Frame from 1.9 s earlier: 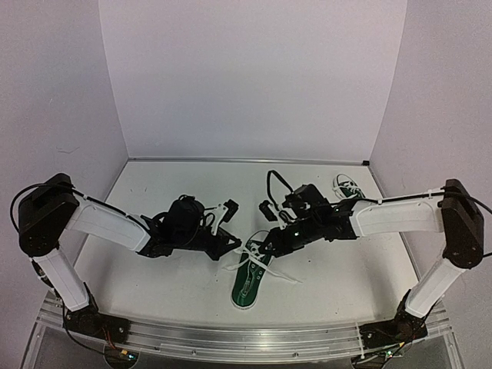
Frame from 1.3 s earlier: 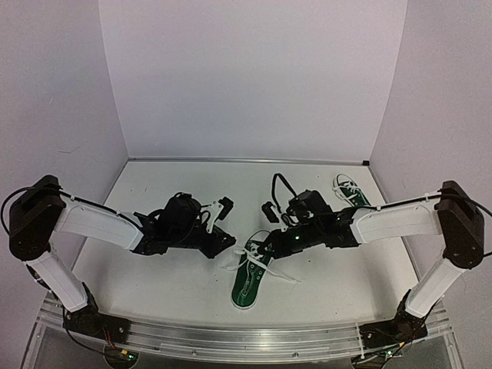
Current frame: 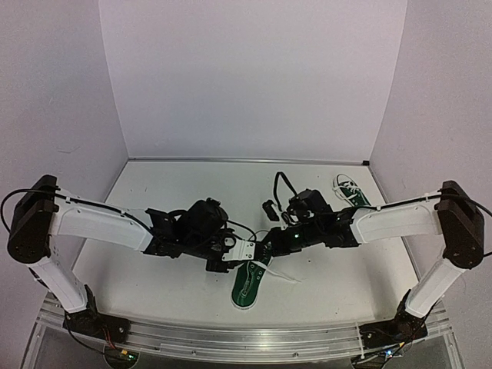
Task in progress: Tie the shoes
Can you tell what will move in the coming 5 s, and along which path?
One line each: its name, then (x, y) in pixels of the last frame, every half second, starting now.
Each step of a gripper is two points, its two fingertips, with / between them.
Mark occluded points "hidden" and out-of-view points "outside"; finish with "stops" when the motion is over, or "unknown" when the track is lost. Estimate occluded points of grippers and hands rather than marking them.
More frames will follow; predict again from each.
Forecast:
left gripper: (248, 263)/(245, 265) (254, 264)/(251, 266) (257, 264)/(254, 266) (255, 259)/(254, 260) (257, 254)/(256, 255) (257, 256)/(256, 257) (258, 256)/(257, 257) (256, 258)/(255, 258) stops
right gripper: (257, 250)/(258, 252) (257, 250)/(258, 252) (257, 250)/(259, 252) (258, 250)/(259, 252) (258, 250)/(259, 252) (258, 250)/(259, 252) (259, 248)/(261, 253) (261, 245)/(264, 251) (265, 243)/(268, 249) (261, 248)/(265, 254) (259, 250)/(263, 256)

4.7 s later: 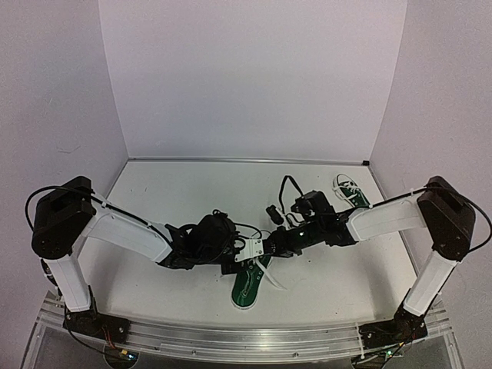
left gripper: (255, 258)/(254, 258) (253, 259)/(252, 260) (251, 260)/(250, 261) (251, 261)/(250, 261) (251, 261)/(250, 262) (239, 262)/(236, 265) (245, 243)/(242, 246) (250, 228)/(249, 231) (251, 235)/(250, 238) (250, 238)/(249, 241) (245, 237)/(245, 239)
right gripper: (261, 249)/(264, 255) (258, 251)/(262, 257) (255, 252)/(259, 259) (255, 252)/(259, 258) (258, 251)/(261, 257) (258, 251)/(261, 256) (255, 252)/(259, 257) (252, 254)/(256, 259) (252, 256)/(255, 259) (254, 256)/(256, 258) (262, 259)/(263, 261)

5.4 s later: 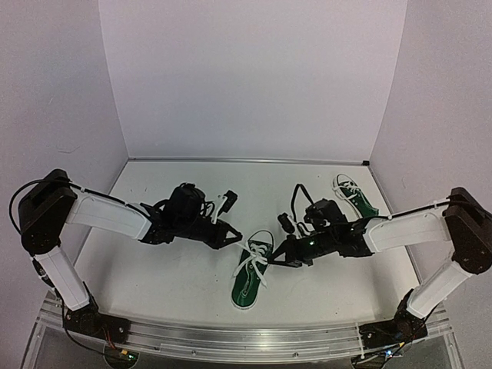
left gripper: (242, 236)/(241, 238) (237, 240)/(236, 242) (234, 242)/(233, 244) (233, 244)/(232, 247) (233, 244)/(232, 247) (233, 244)/(232, 247) (233, 244)/(232, 247) (234, 244)/(233, 247) (234, 244)/(233, 247) (231, 241)/(231, 244) (229, 241)/(229, 244)
right gripper: (268, 261)/(268, 263) (273, 265)/(273, 267) (275, 268)/(276, 270) (274, 269)/(275, 272) (263, 262)/(266, 266) (261, 259)/(264, 263) (259, 259)/(263, 264) (257, 260)/(261, 266) (259, 264)/(262, 268) (267, 264)/(269, 267) (269, 266)/(271, 269)

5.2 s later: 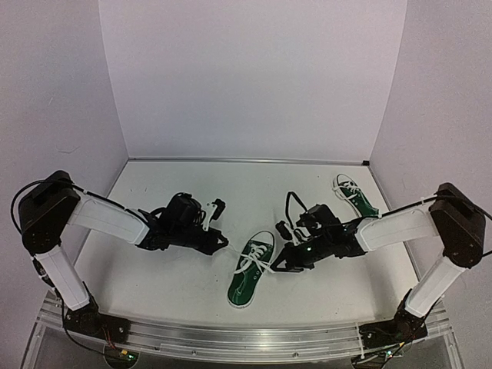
left gripper: (228, 241)/(228, 244) (230, 247)/(229, 249) (234, 260)/(234, 262) (229, 245)/(228, 247) (229, 260)/(227, 263) (234, 270)/(232, 273) (241, 273)/(239, 277) (253, 273)/(251, 276) (270, 271)/(268, 274) (260, 247)/(258, 251) (250, 238)/(248, 241)
right gripper: (270, 267)/(271, 270) (269, 267)/(271, 270) (266, 266)/(268, 269) (268, 253)/(269, 256) (274, 250)/(274, 253) (276, 251)/(277, 254) (276, 253)/(277, 256) (276, 253)/(278, 256) (276, 253)/(277, 256) (270, 257)/(272, 261) (260, 266)/(262, 270)

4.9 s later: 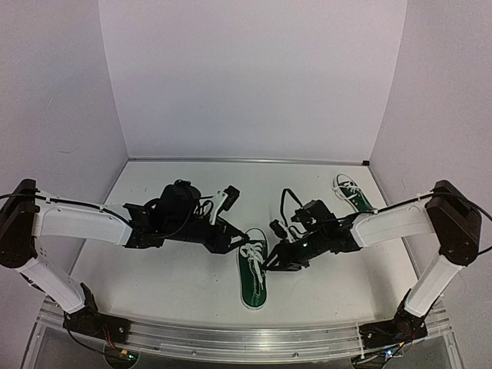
left gripper: (250, 238)/(248, 241) (248, 239)/(248, 242) (247, 240)/(246, 243) (243, 246)/(241, 249) (239, 247)/(238, 250) (238, 246)/(238, 249) (238, 246)/(238, 249) (243, 247)/(241, 250) (248, 246)/(247, 249) (236, 243)/(237, 247) (224, 243)/(225, 248)
right gripper: (260, 266)/(262, 270) (260, 268)/(263, 271) (256, 261)/(257, 264) (246, 244)/(247, 247) (257, 252)/(259, 255) (258, 275)/(261, 280) (256, 277)/(259, 280) (258, 275)/(259, 278) (260, 270)/(261, 273) (266, 272)/(267, 275) (263, 274)/(266, 278)

